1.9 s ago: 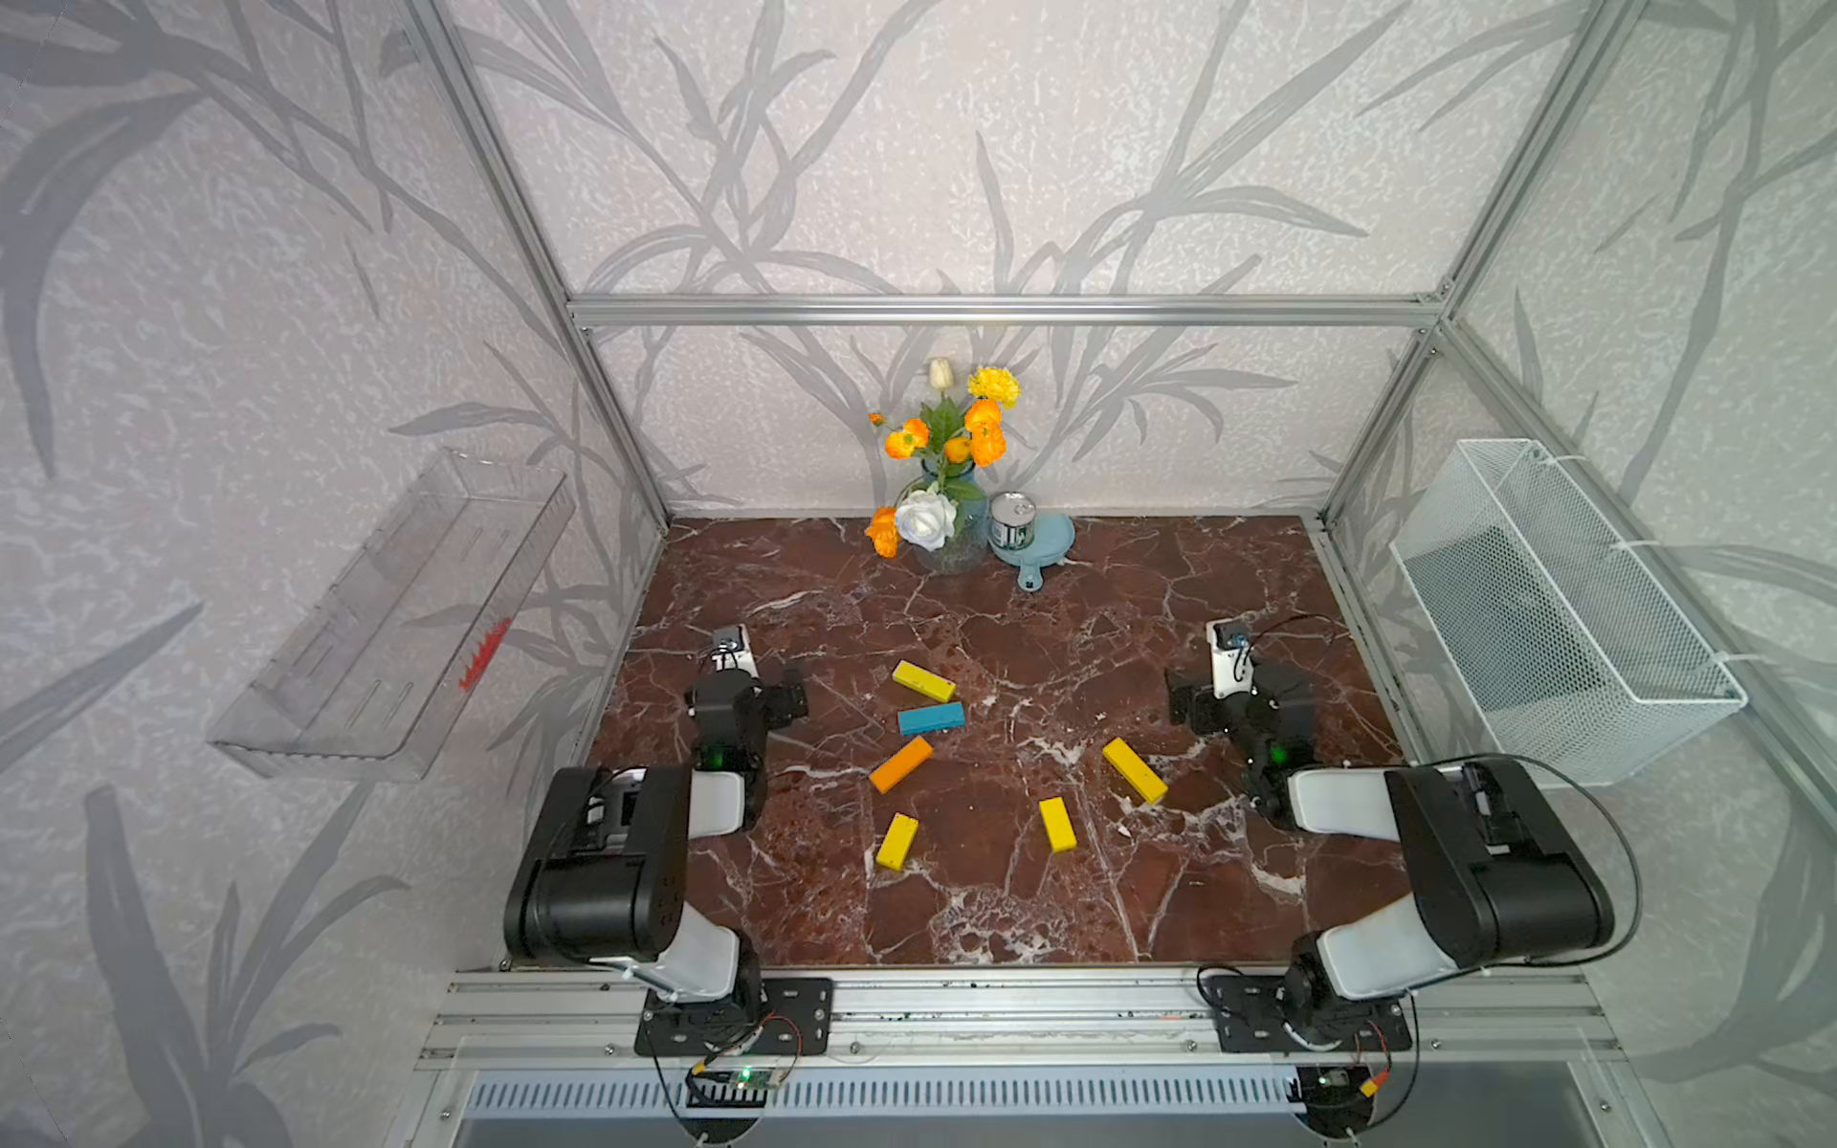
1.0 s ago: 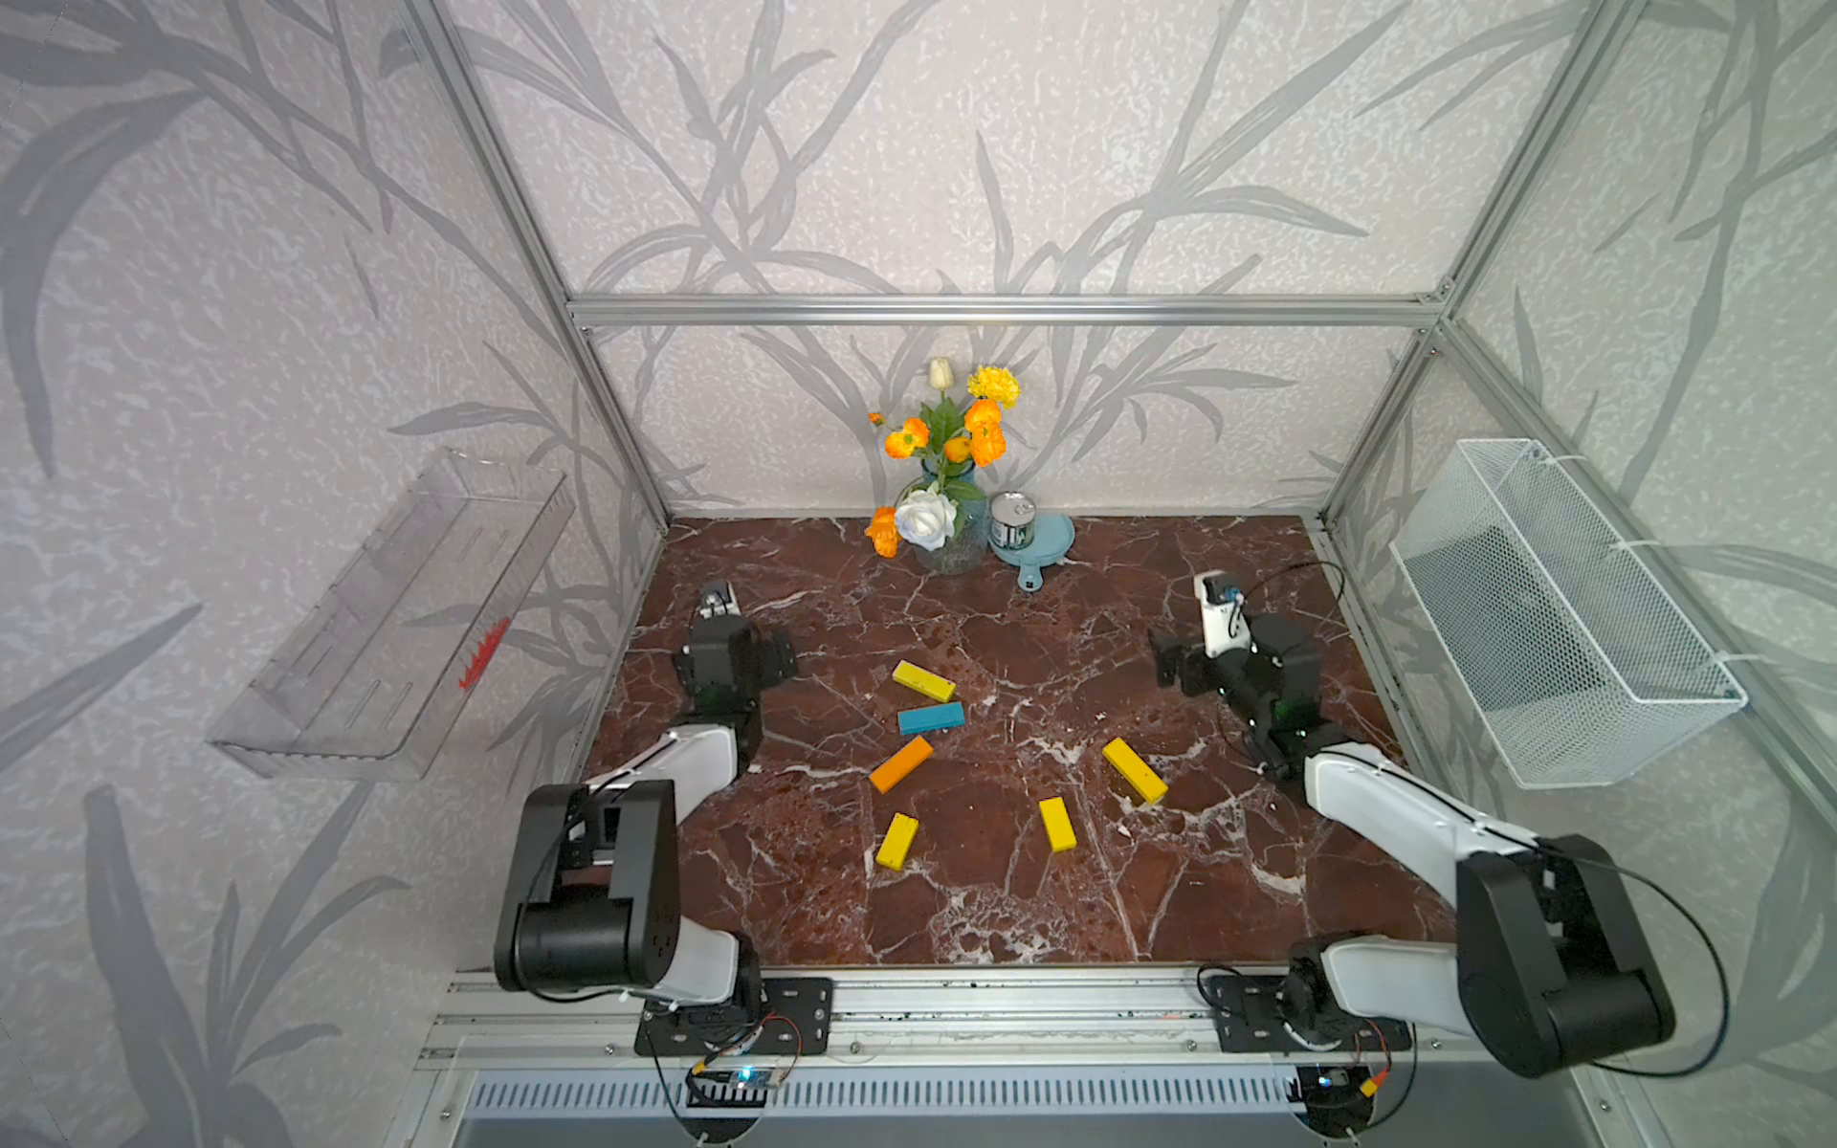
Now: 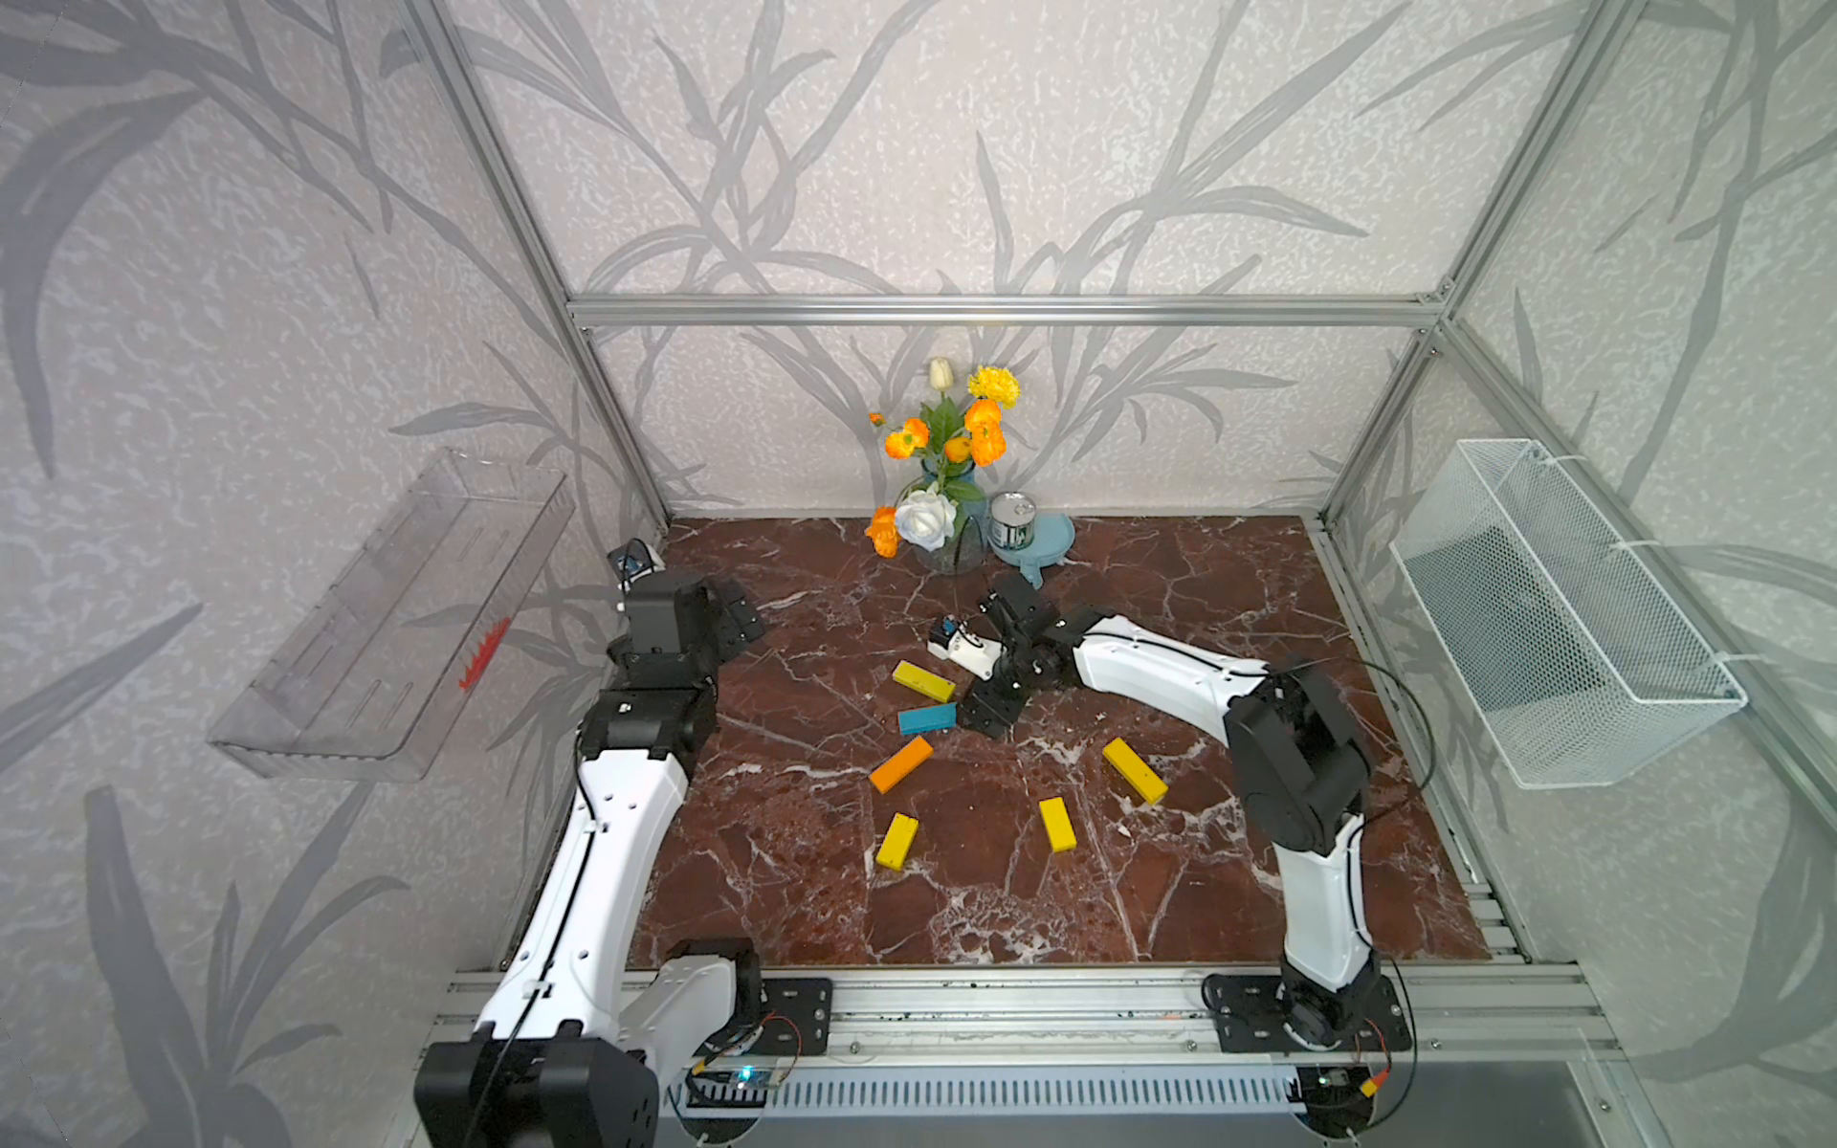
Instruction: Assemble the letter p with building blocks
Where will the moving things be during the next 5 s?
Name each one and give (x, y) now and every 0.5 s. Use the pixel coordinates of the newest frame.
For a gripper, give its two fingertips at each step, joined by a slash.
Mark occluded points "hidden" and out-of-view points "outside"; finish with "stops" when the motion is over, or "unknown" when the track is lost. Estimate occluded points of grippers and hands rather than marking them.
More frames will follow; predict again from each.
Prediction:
teal block: (930, 717) (930, 717) (930, 720) (930, 723) (930, 723) (930, 723) (930, 723) (930, 723) (930, 726) (946, 726) (991, 710)
robot's right gripper: (959, 724)/(987, 680) (931, 700)/(955, 660) (927, 710)/(947, 675) (922, 701)/(940, 672) (951, 701)/(962, 681) (973, 705)/(989, 679) (973, 746)/(987, 704) (946, 737)/(954, 699) (939, 745)/(944, 715) (954, 743)/(957, 722) (1011, 723)/(1015, 703)

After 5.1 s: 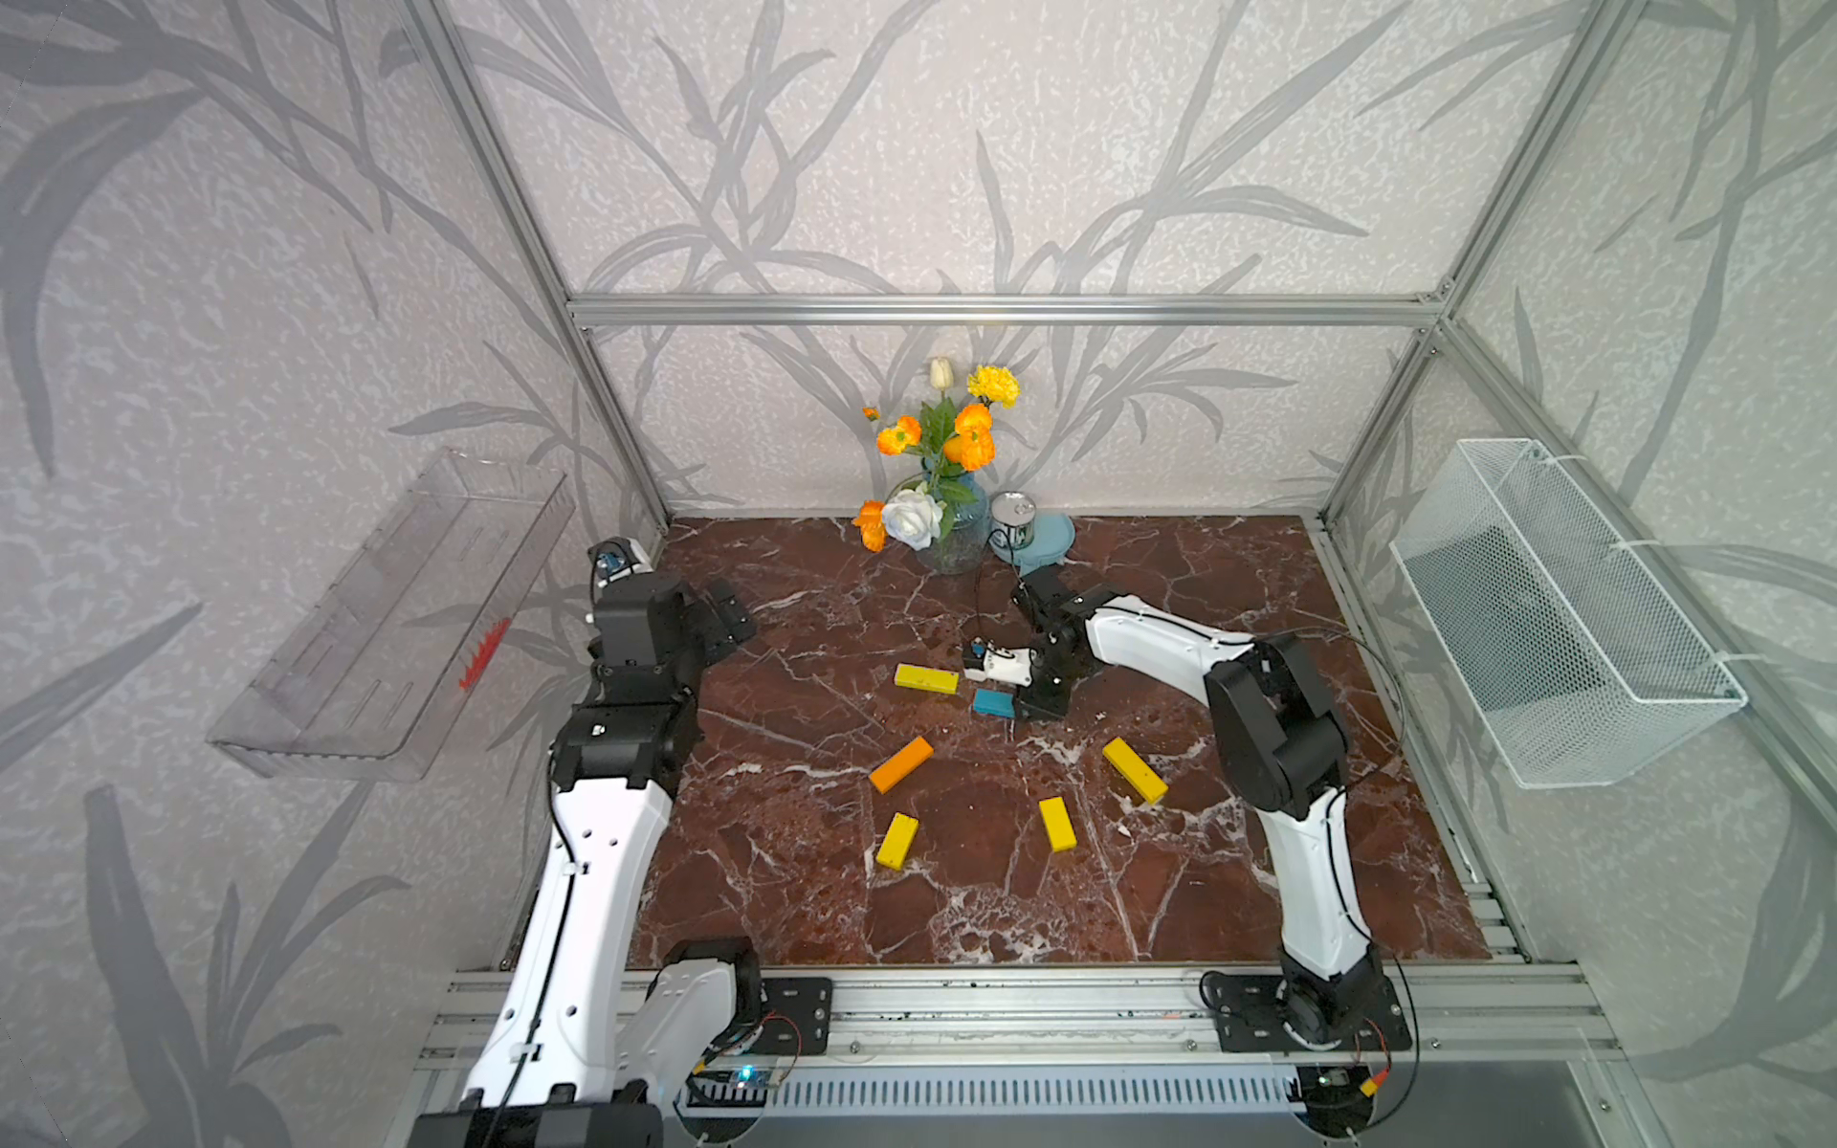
robot's left gripper: (642, 628)/(722, 589) (652, 628)/(731, 590) (658, 627)/(737, 590) (714, 614)/(791, 594) (832, 656)/(897, 680) (885, 654)/(925, 706) (909, 609)/(935, 665) (920, 649)/(930, 705) (926, 665)/(933, 714) stops
robot's right gripper: (1018, 721)/(1022, 701) (1025, 700)/(1026, 681) (1033, 718)/(1035, 681) (1044, 707)/(1064, 664) (1055, 703)/(1094, 676) (1046, 737)/(1080, 721) (1044, 748)/(1074, 734) (1038, 748)/(1063, 737) stops

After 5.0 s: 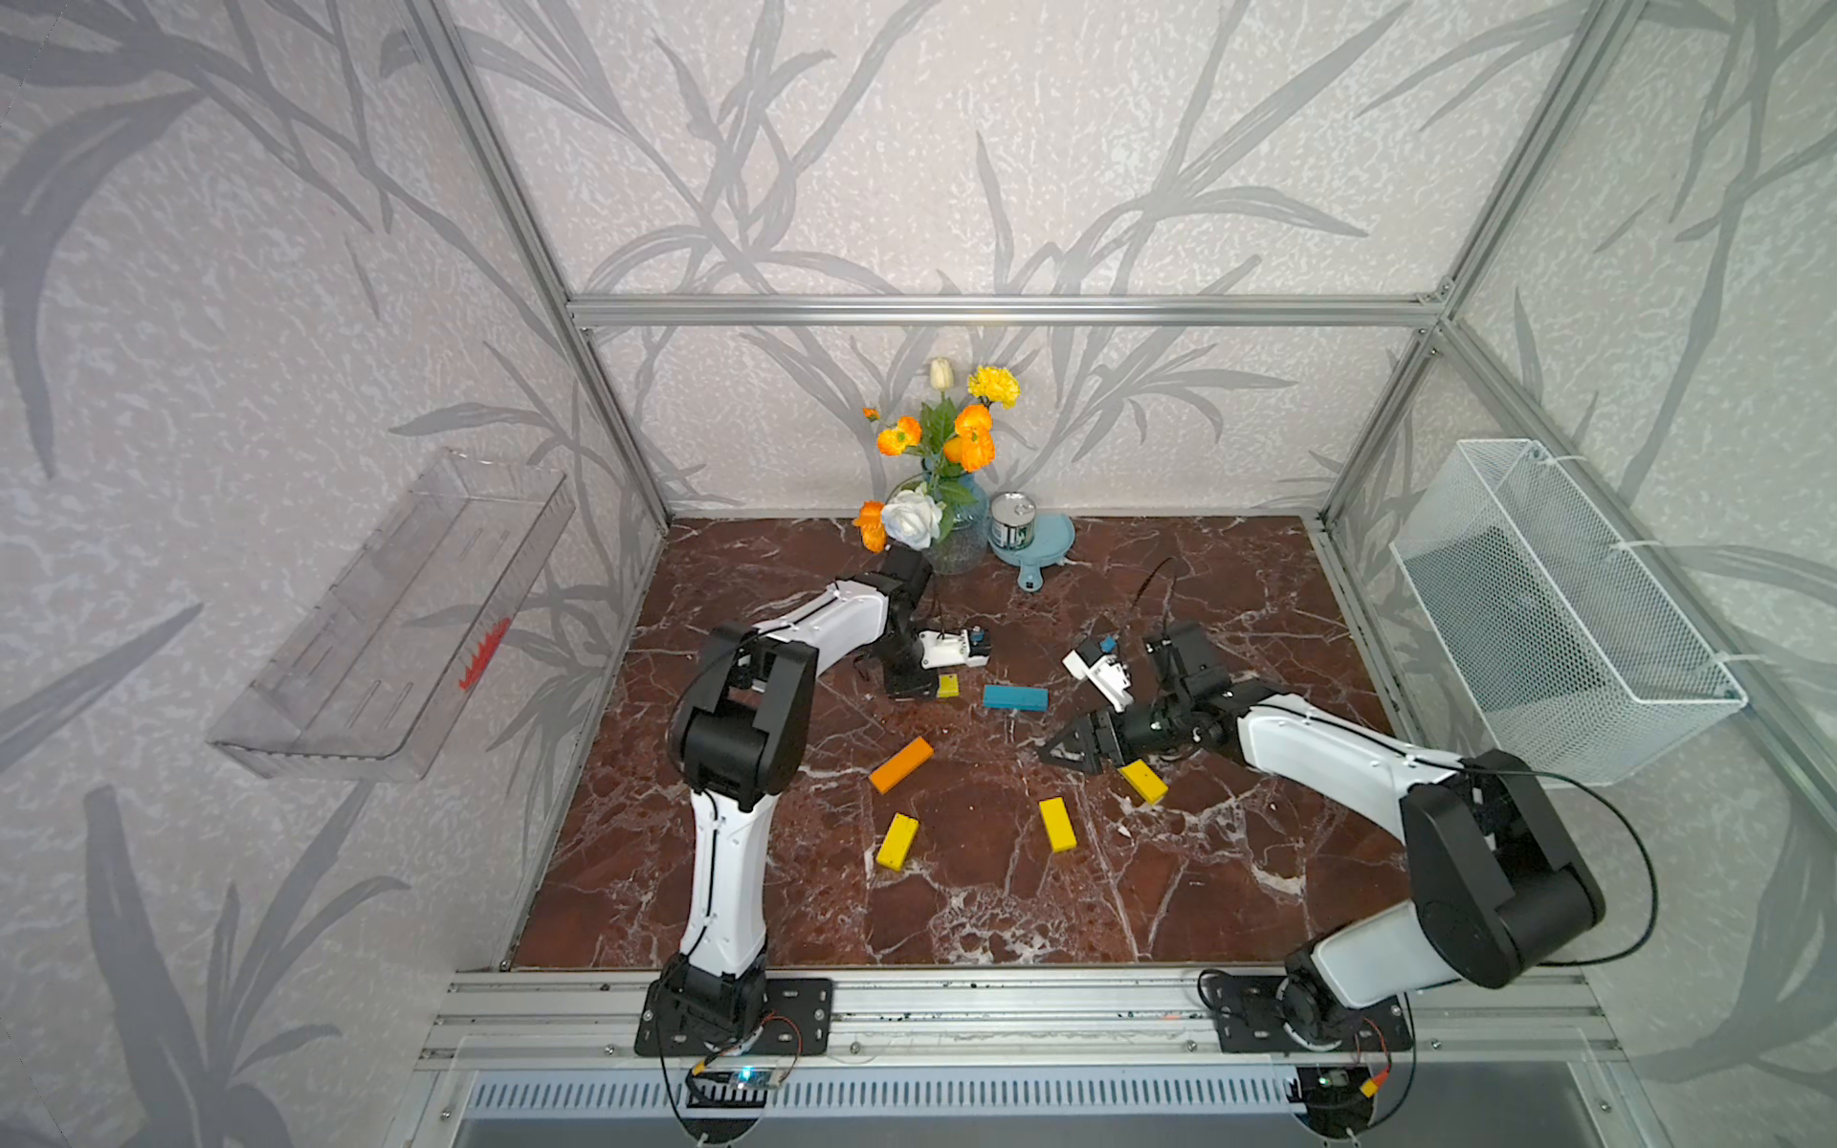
long yellow block: (927, 686) (937, 713) (950, 697) (958, 726) (975, 726) stops
robot's left gripper: (931, 678)/(934, 700) (933, 716)/(935, 731) (953, 701)/(962, 714) (952, 724)/(967, 733) (975, 711)/(993, 715) (969, 727)/(988, 730) (970, 730)/(988, 733) (973, 724)/(999, 729) (934, 703)/(997, 719) (864, 604)/(947, 618) (831, 584)/(916, 591)
robot's right gripper: (1041, 756)/(1065, 747) (1041, 755)/(1065, 747) (1045, 752)/(1070, 743) (1049, 754)/(1076, 745) (1052, 758)/(1081, 750) (1055, 759)/(1086, 751) (1057, 760)/(1088, 752) (1058, 763)/(1089, 755) (1069, 760)/(1104, 748) (1089, 765)/(1129, 746) (1107, 784)/(1149, 765)

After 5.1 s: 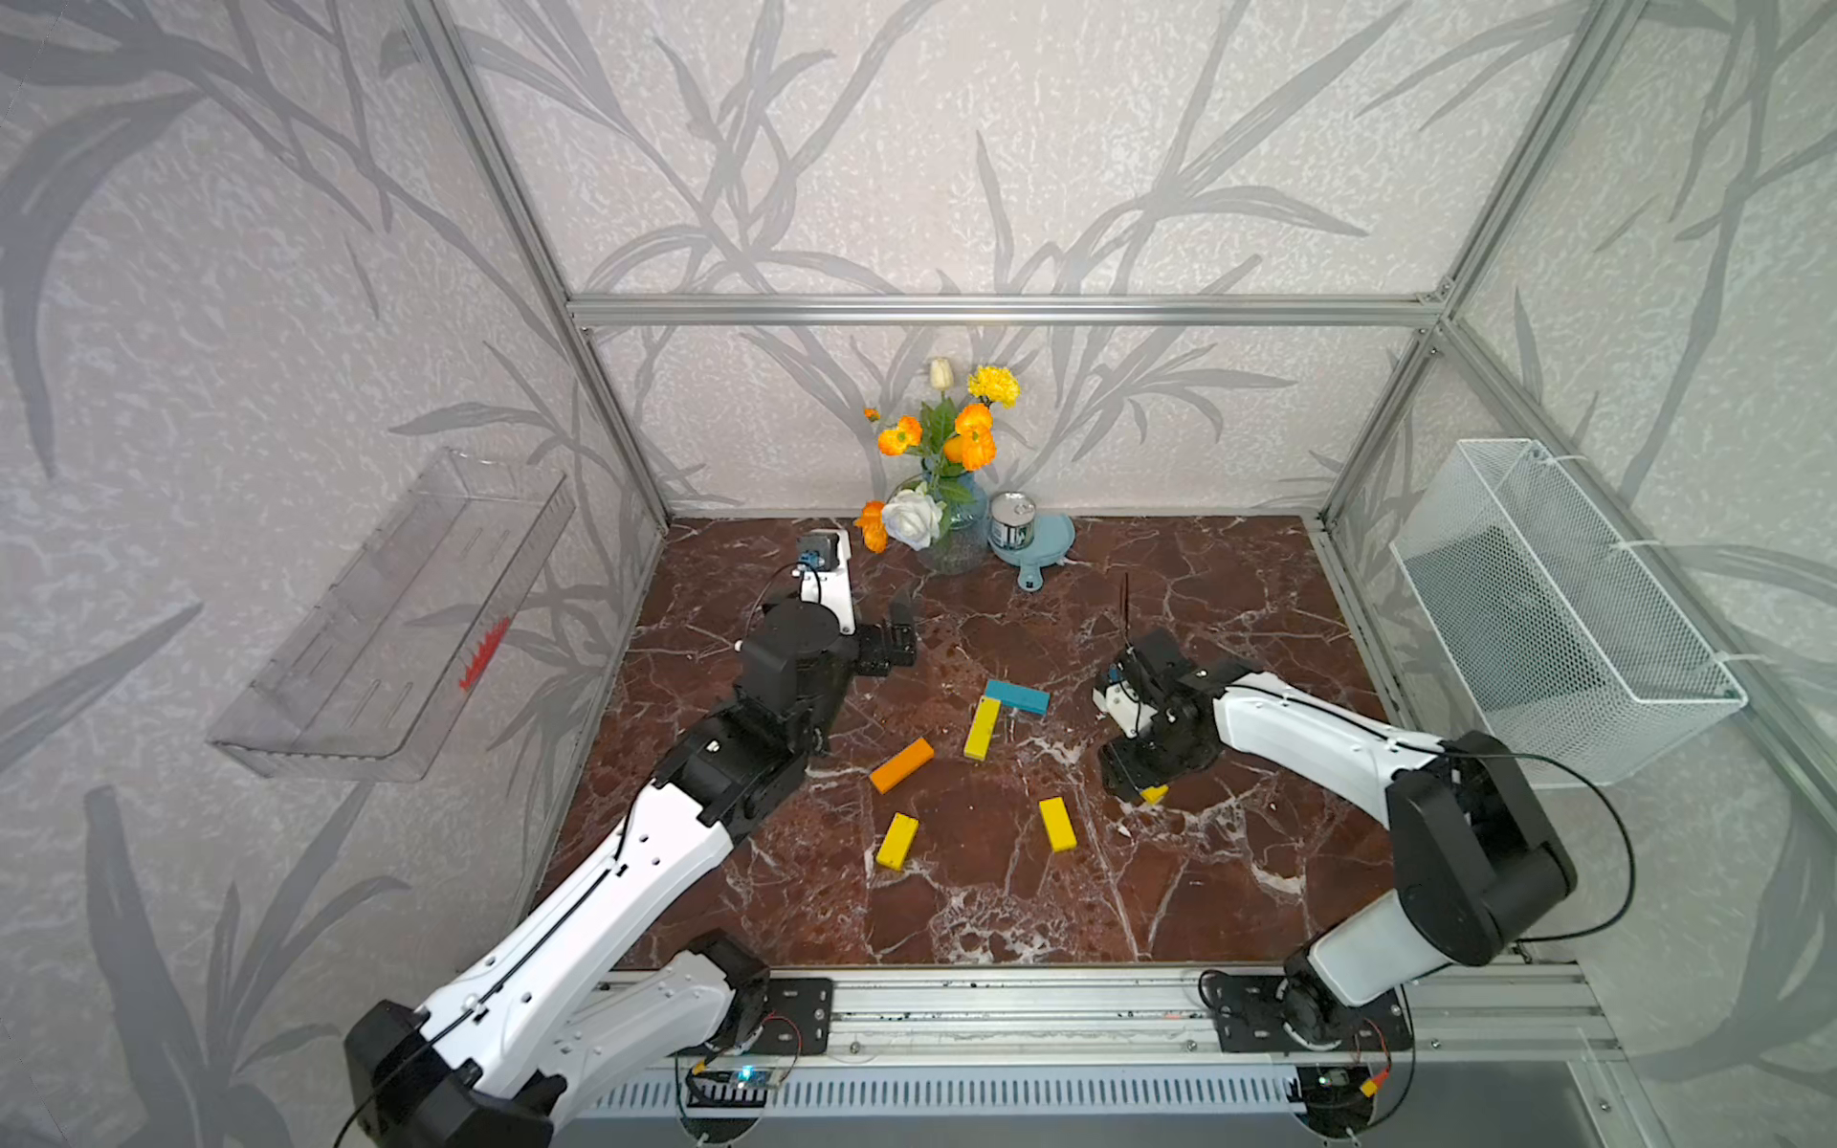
long yellow block: (1134, 769) (1134, 769) (1116, 767) (1099, 765) (1082, 760) (1068, 744) (1059, 733) stops
robot's right gripper: (1106, 790)/(1147, 772) (1109, 792)/(1149, 774) (1109, 789)/(1150, 770) (1118, 790)/(1137, 782) (1069, 770)/(1089, 766) (1048, 745)/(1069, 746) (1050, 740)/(1071, 744) (1047, 736)/(1067, 740) (1036, 738)/(1069, 742) (1051, 709)/(1085, 711) (1076, 736)/(1110, 736)

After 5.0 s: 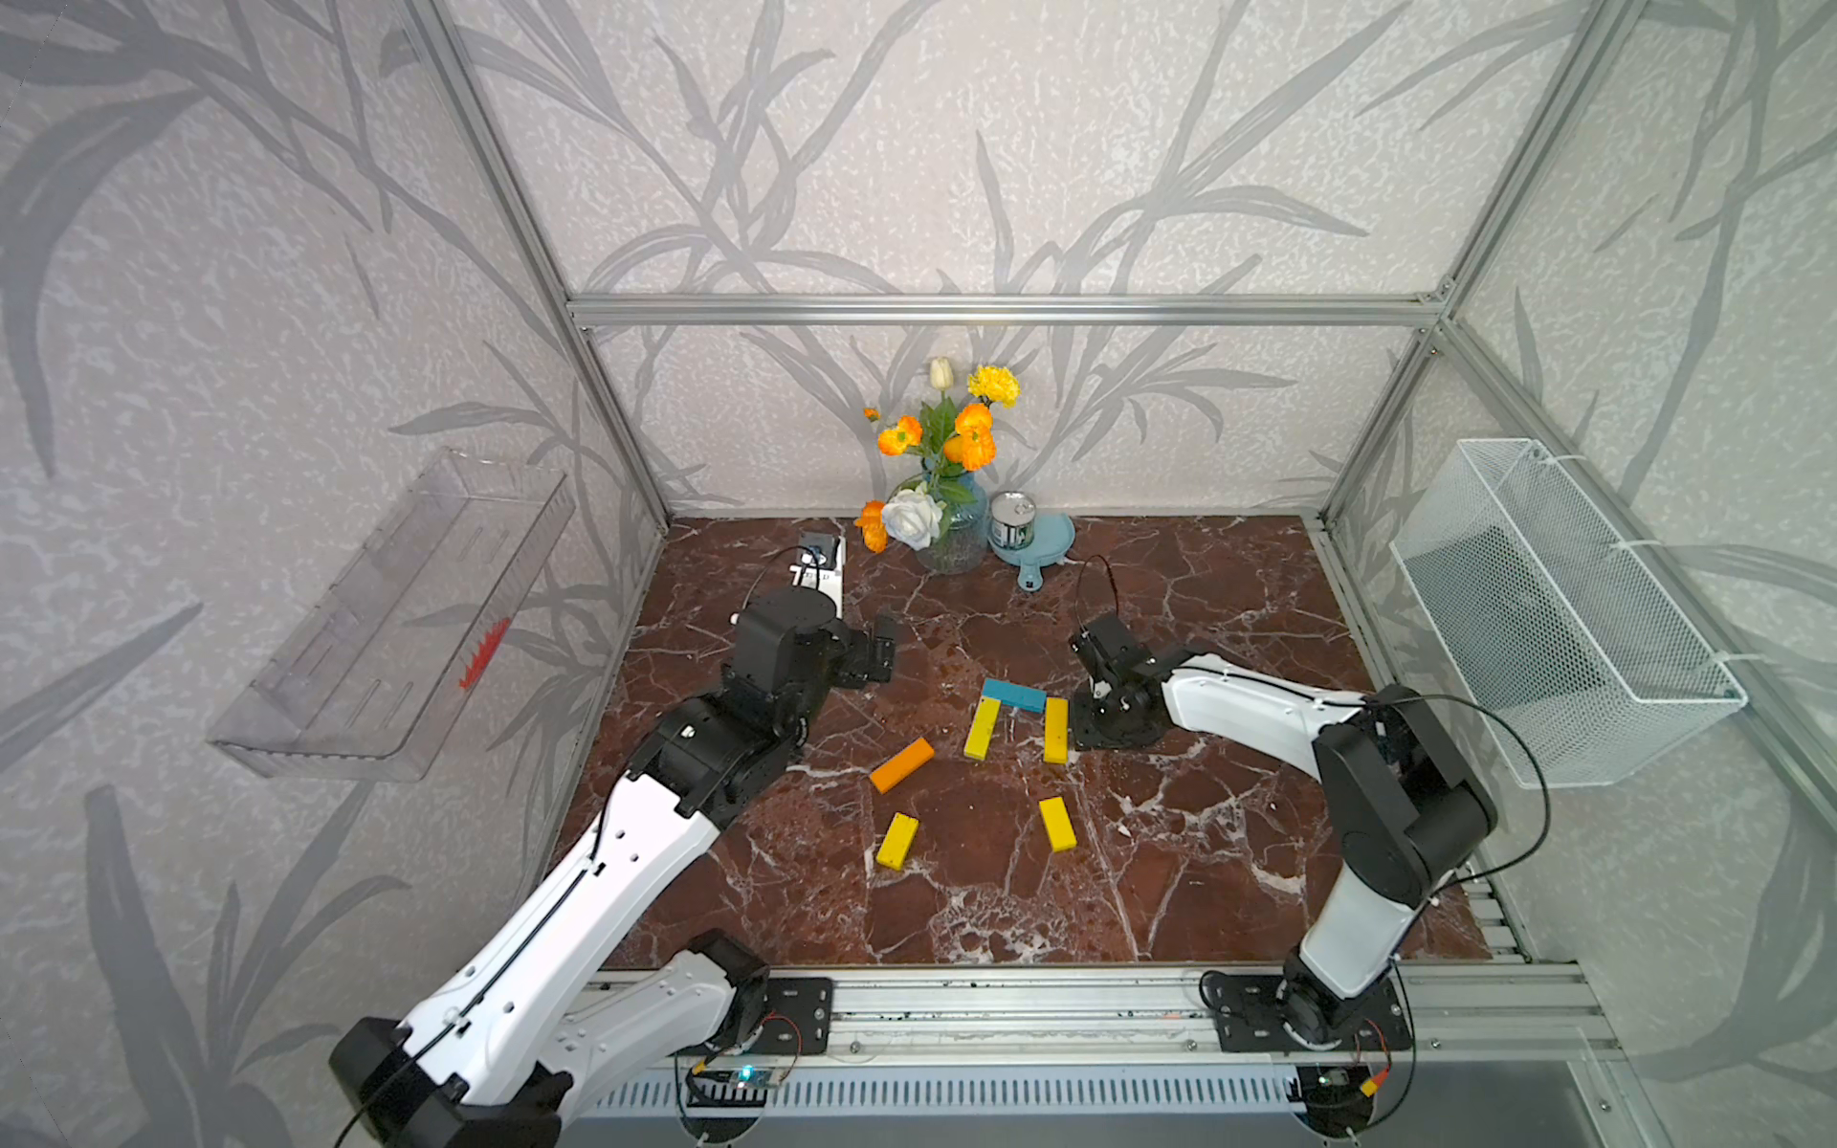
robot's left gripper: (798, 597)/(885, 610) (801, 598)/(888, 612) (801, 599)/(888, 613) (801, 599)/(888, 613) (801, 599)/(888, 613) (807, 621)/(891, 639) (812, 645)/(894, 664) (813, 644)/(895, 664) (828, 675)/(903, 703) (858, 738)/(918, 763) (865, 767)/(913, 791)
robot's right gripper: (1076, 736)/(1110, 736) (1069, 746)/(1102, 744) (1056, 749)/(1085, 747) (1042, 752)/(1070, 751) (1038, 753)/(1065, 751) (1067, 722)/(1097, 721) (1075, 720)/(1104, 720) (1060, 757)/(1089, 748) (1050, 757)/(1090, 742) (1074, 709)/(1118, 701) (1064, 713)/(1108, 706)

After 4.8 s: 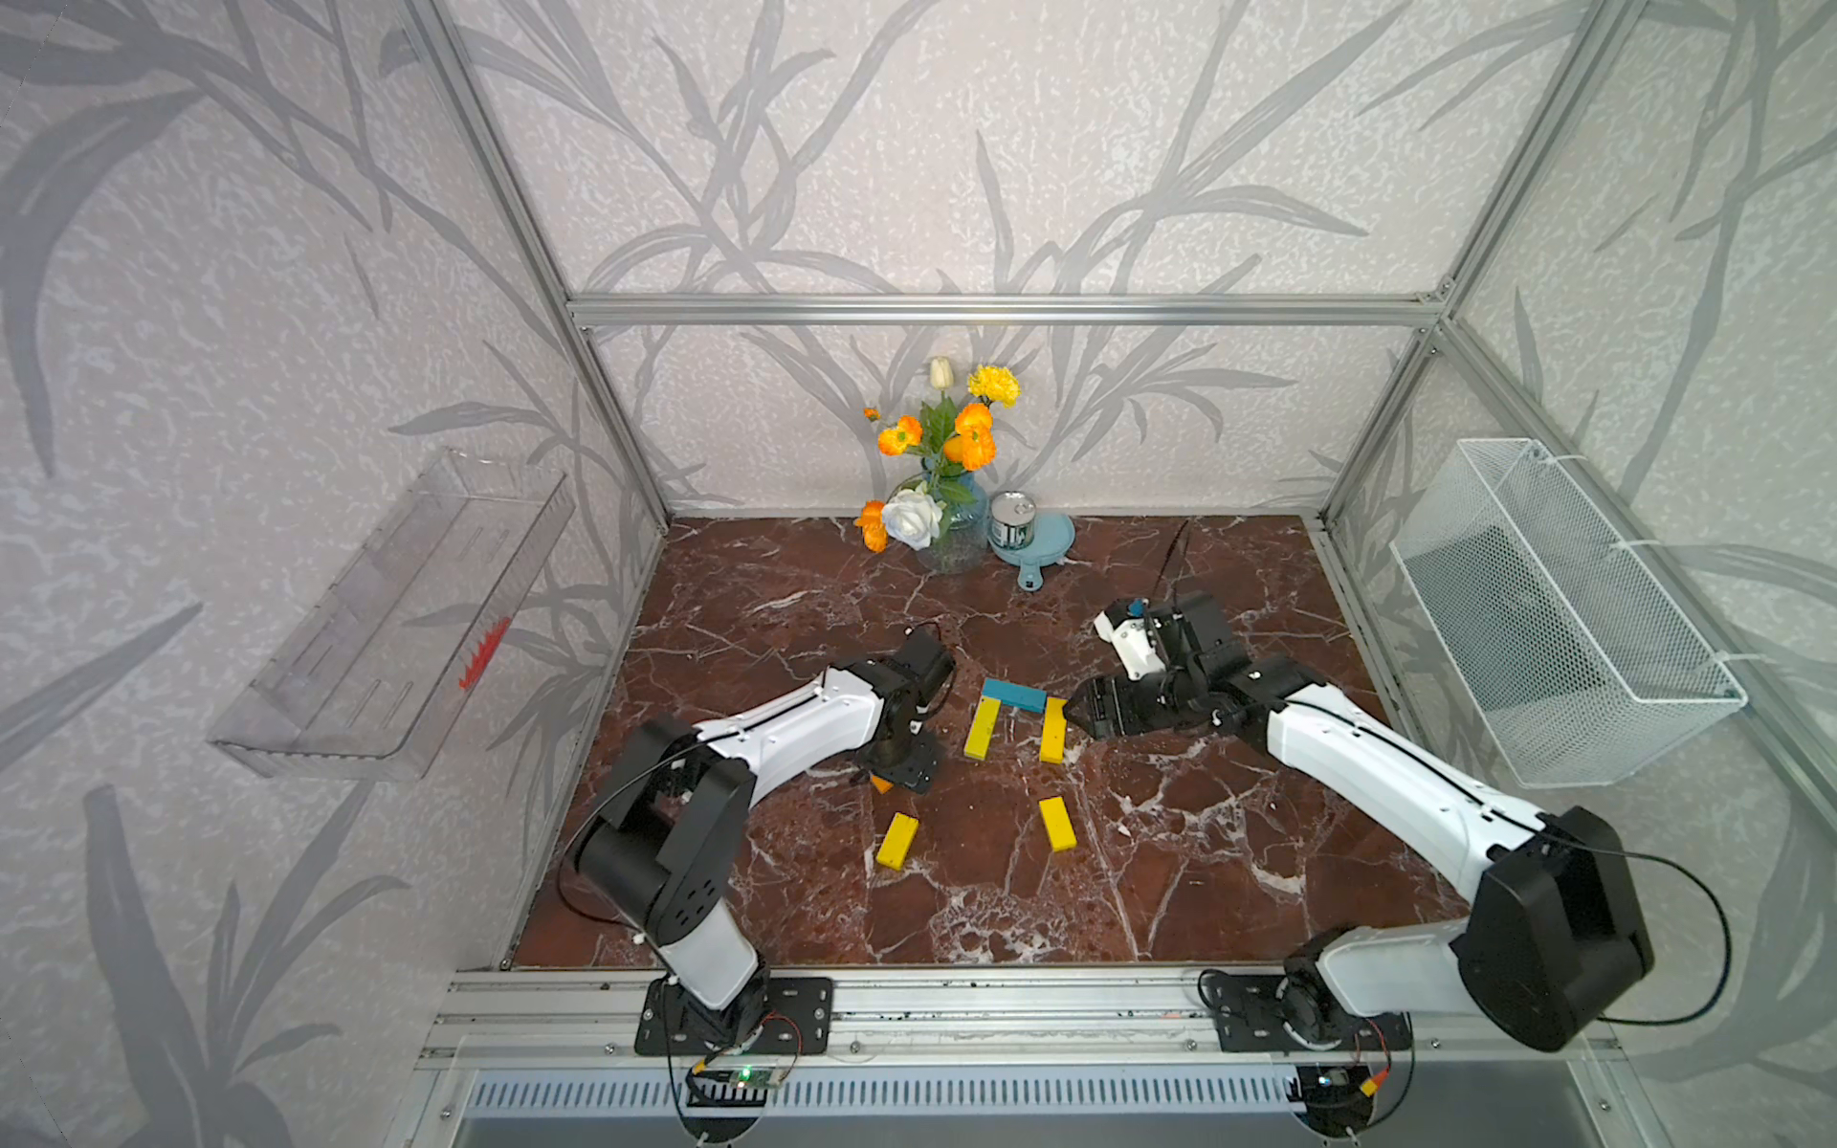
orange block: (901, 763) (901, 763) (789, 681) (676, 599) (669, 594) (669, 594) hidden hidden (669, 594) stops
robot's left gripper: (865, 756)/(919, 781) (875, 767)/(911, 785) (909, 754)/(910, 755) (889, 743)/(929, 769) (762, 613)/(846, 624) (689, 609)/(761, 592) (671, 569)/(729, 536) (670, 612)/(708, 566) (665, 589)/(697, 543) (652, 606)/(682, 562) (654, 620)/(679, 580)
robot's right gripper: (1065, 712)/(1110, 705) (1062, 717)/(1105, 709) (1082, 715)/(1131, 712) (1085, 716)/(1134, 715) (965, 758)/(1006, 725) (983, 802)/(1024, 769) (1022, 764)/(1066, 742) (1029, 767)/(1070, 749) stops

